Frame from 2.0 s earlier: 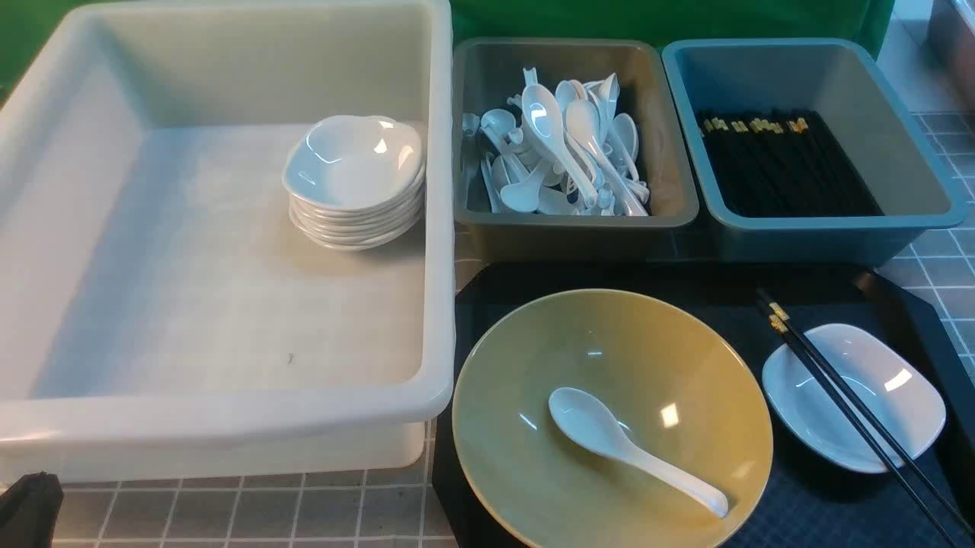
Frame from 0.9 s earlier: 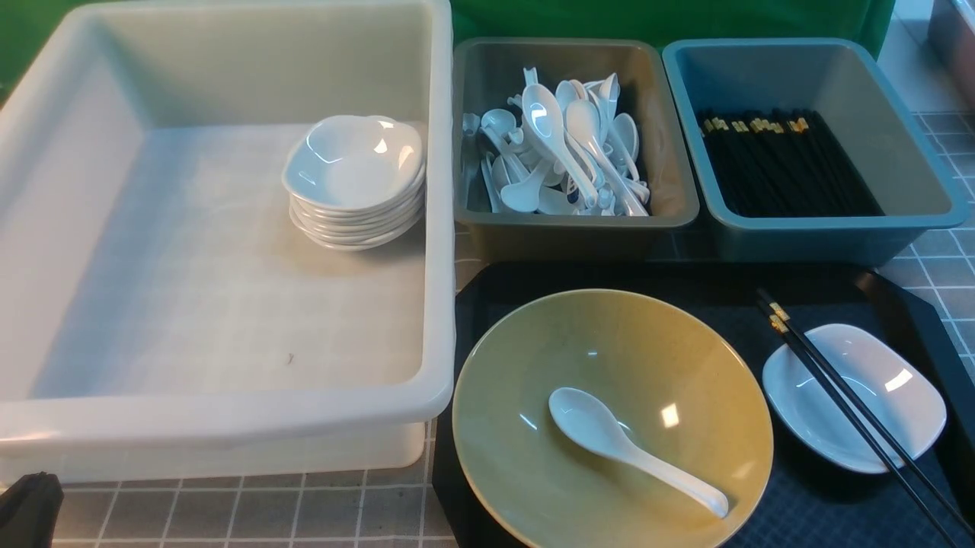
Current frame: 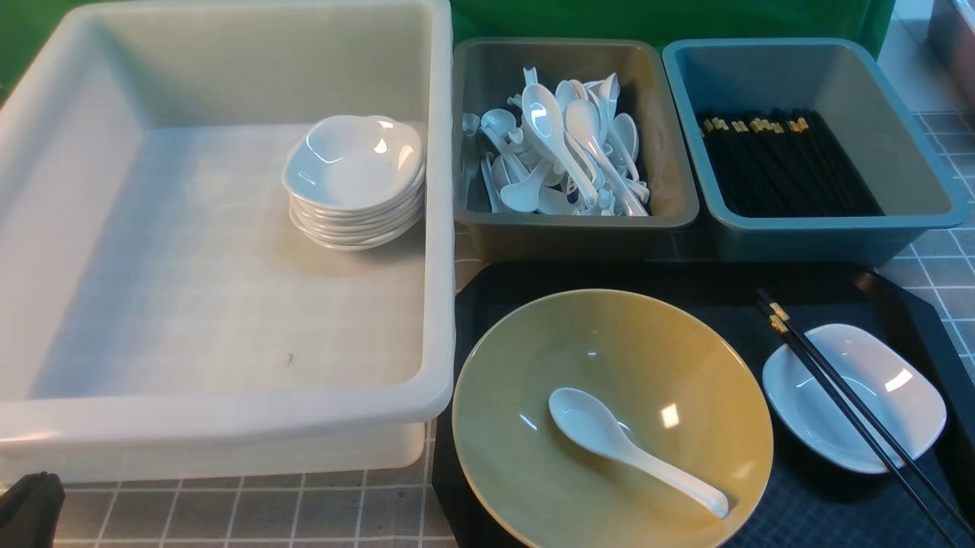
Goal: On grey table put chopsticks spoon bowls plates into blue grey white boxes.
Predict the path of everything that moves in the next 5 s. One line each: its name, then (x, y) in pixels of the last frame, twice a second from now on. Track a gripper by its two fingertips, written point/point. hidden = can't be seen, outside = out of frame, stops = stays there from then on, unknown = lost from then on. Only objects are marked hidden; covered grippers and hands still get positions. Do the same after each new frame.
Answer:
black chopsticks with gold bands: (864, 419) (864, 419) (864, 419) (864, 419) (864, 419) (864, 419) (864, 419) (864, 419) (863, 299) (853, 179) (814, 96)
robot's left gripper: (46, 495)/(46, 495) (48, 493)/(48, 493) (81, 472)/(81, 472) (87, 440)/(87, 440) (83, 255)/(83, 255) (274, 354)/(274, 354) (462, 360)/(462, 361) (468, 368)/(468, 368) (473, 360)/(473, 360) (591, 207)/(591, 207) (626, 113)/(626, 113)
robot's right gripper: outside outside outside outside outside (922, 343)/(922, 343) (831, 362)/(864, 343) (783, 379)/(824, 357) (803, 356)/(815, 351) (798, 90)/(812, 85) (784, 15)/(796, 17)

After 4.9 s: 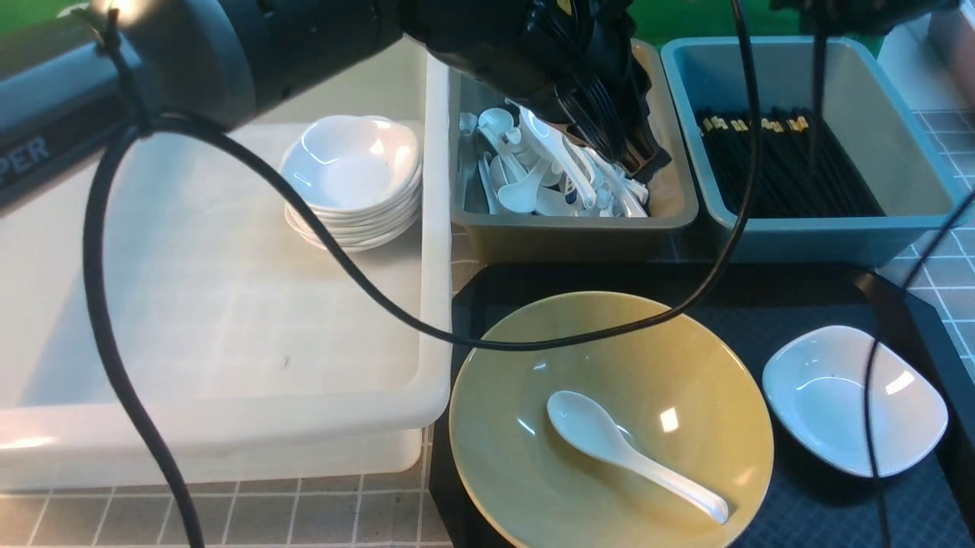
black chopsticks with gold bands: (818, 79) (800, 161) (796, 167) stops
white soup spoon: (628, 451) (628, 451) (625, 451) (623, 452) (615, 455) (608, 458) (598, 413) (576, 180) (556, 81) (544, 143) (544, 143)
robot's left gripper: (629, 111)/(629, 111) (508, 134)/(508, 134) (383, 264)/(383, 264) (406, 297)/(406, 297) (409, 297)/(409, 297) (410, 299)/(410, 299) (410, 303)/(410, 303) (315, 156)/(315, 156) (428, 179)/(428, 179) (500, 198)/(521, 223) (521, 289)/(556, 327)
robot's right gripper: outside (778, 96)/(820, 92) (672, 195)/(714, 166) (653, 448)/(683, 407) (614, 438)/(646, 398) (573, 493)/(605, 451) (581, 484)/(592, 468) (608, 153)/(617, 147) (527, 72)/(557, 61) outside (743, 28)/(781, 1)

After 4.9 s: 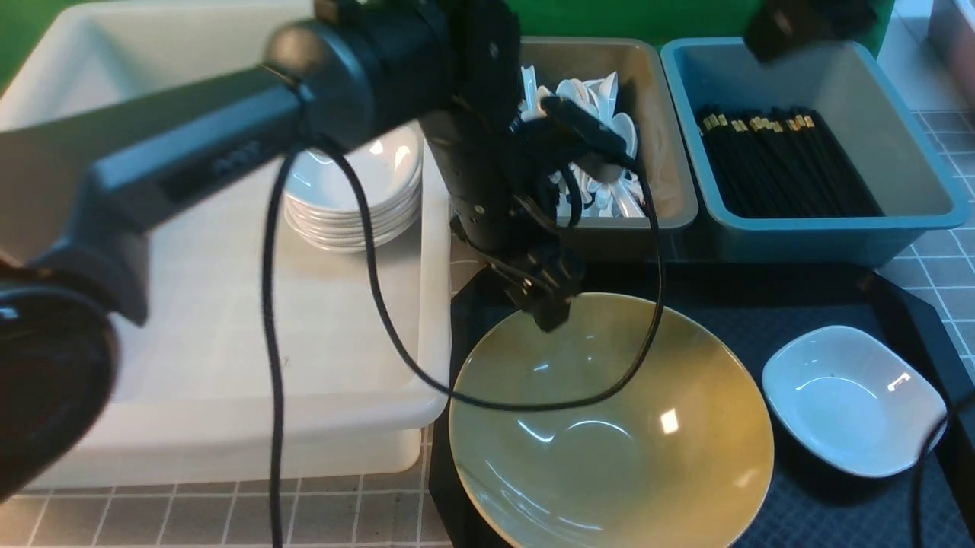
large yellow bowl: (612, 429) (619, 435) (455, 224) (242, 216) (140, 276) (136, 286) stops
small white dish: (853, 399) (853, 399) (853, 399) (853, 399) (853, 399) (853, 399) (853, 399) (853, 399) (834, 380) (713, 222) (450, 89)
robot's left gripper: (515, 276)/(549, 315) (567, 336)/(578, 348) (510, 137)/(512, 138) (12, 170)/(15, 170) (40, 280)/(60, 277) outside/(27, 118) (576, 209)/(623, 243) (753, 350)/(795, 384) (785, 368)/(814, 386) (678, 175)/(680, 176) outside
robot's right gripper: outside (749, 61)/(773, 42) outside outside outside outside outside outside outside outside (562, 94)/(564, 91)

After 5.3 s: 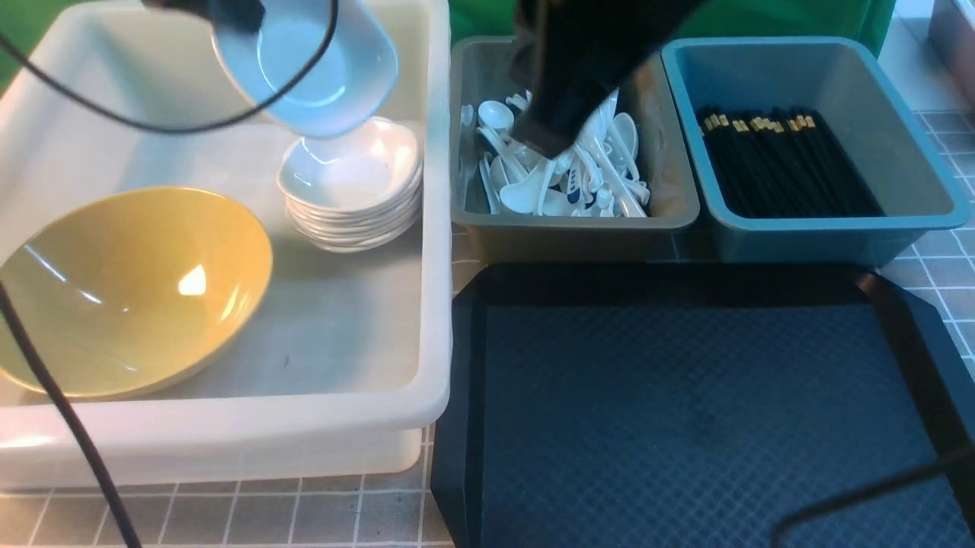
small white dish: (305, 55) (345, 142) (345, 158) stops
robot's left gripper: (252, 20)/(254, 20) (306, 137)/(319, 139) (236, 58)/(288, 70) (134, 9)/(139, 11) (47, 300)/(47, 300) outside (5, 464)/(5, 464) (7, 466)/(7, 466) (7, 467)/(7, 467) (12, 476)/(12, 476) (12, 476)/(12, 476)
robot's right gripper: (478, 16)/(480, 12) (521, 20)/(524, 15) outside outside (892, 93)/(901, 80) outside outside outside outside stops

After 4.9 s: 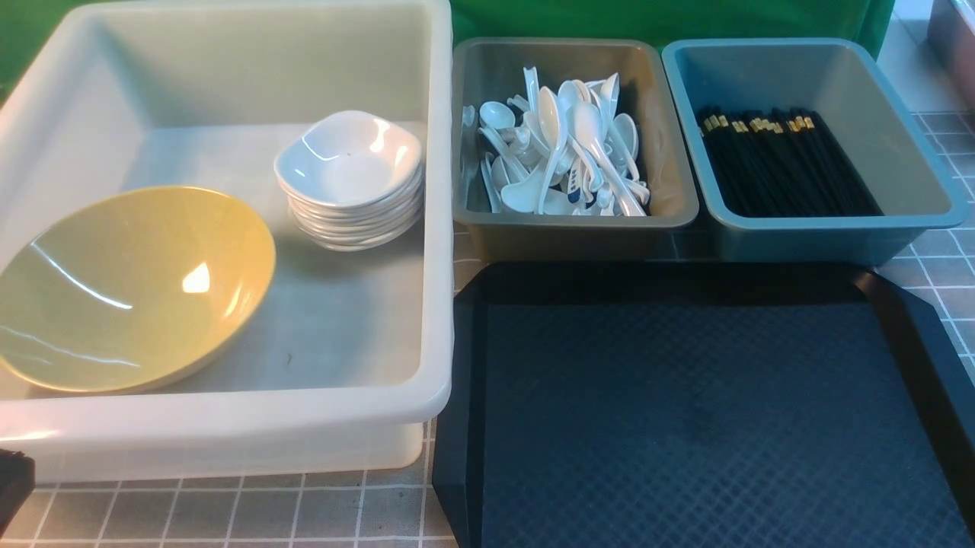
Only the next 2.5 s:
robot's left gripper: (12, 476)/(12, 476) (20, 420)/(20, 420) (49, 489)/(49, 489) (57, 494)/(57, 494) stops

